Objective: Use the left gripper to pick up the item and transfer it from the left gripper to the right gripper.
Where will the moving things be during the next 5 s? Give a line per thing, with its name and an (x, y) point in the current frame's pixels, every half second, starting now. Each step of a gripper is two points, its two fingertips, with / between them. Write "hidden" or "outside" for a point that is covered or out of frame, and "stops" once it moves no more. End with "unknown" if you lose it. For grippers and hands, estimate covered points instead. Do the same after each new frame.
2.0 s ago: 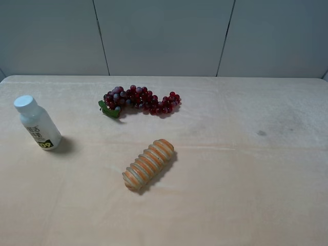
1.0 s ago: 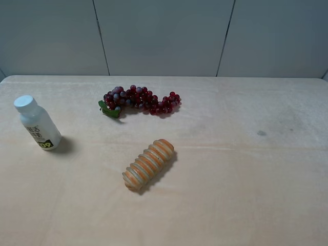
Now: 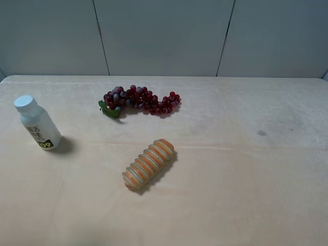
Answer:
white plastic bottle: (39, 125) (39, 125) (39, 125) (39, 125) (39, 125) (39, 125) (38, 120) (29, 108) (49, 95) (89, 73) (123, 78)
left gripper: outside outside (34, 110)/(0, 112) (47, 117)/(7, 119) (56, 122)/(15, 124) (51, 120)/(21, 122) (47, 115)/(20, 117) (39, 99)/(9, 103) (57, 81)/(29, 91) (91, 54)/(69, 73) (123, 59)/(102, 79)

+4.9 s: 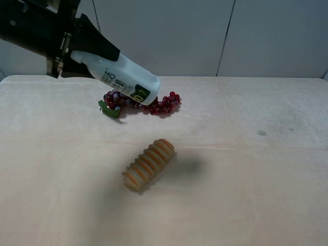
white plastic bottle: (118, 75) (148, 95) (165, 105) stops
left gripper: (118, 56)/(97, 76) (148, 75)/(126, 93) (165, 86)/(142, 104) (165, 86)/(142, 104) (165, 86)/(142, 104) (165, 87)/(142, 104) (165, 87)/(142, 104) (165, 88)/(142, 105) (165, 88)/(142, 105) (165, 88)/(142, 105) (167, 83)/(142, 105)
right gripper: outside outside outside outside (277, 99)/(314, 63) (206, 116)/(233, 74) (190, 124)/(214, 83) (173, 131)/(195, 91) (167, 135)/(189, 94) (161, 139)/(183, 97) (159, 140)/(179, 101)

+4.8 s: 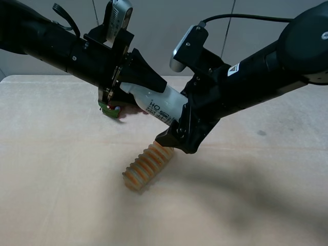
left gripper: (165, 88)/(142, 105) (169, 79)/(142, 105) (174, 70)/(142, 105) (175, 65)/(143, 106) (145, 57)/(127, 103) (77, 25)/(61, 69) outside outside outside outside outside
right gripper: (158, 141)/(180, 98) (161, 139)/(179, 104) (164, 136)/(177, 109) stops

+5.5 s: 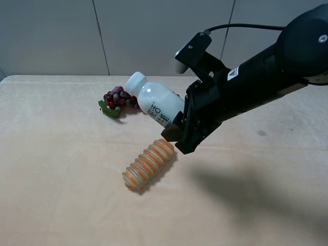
white plastic bottle: (164, 106) (198, 96) (237, 89) (245, 109) (242, 122) (241, 125) (239, 128) stops
right gripper: (163, 137)/(179, 110) (190, 121)/(209, 104) (224, 109)/(247, 101) (232, 124)/(253, 119) (230, 135)/(250, 130) (227, 136)/(252, 132) (224, 133)/(257, 129) (231, 125)/(266, 121) (246, 111)/(286, 107) outside outside

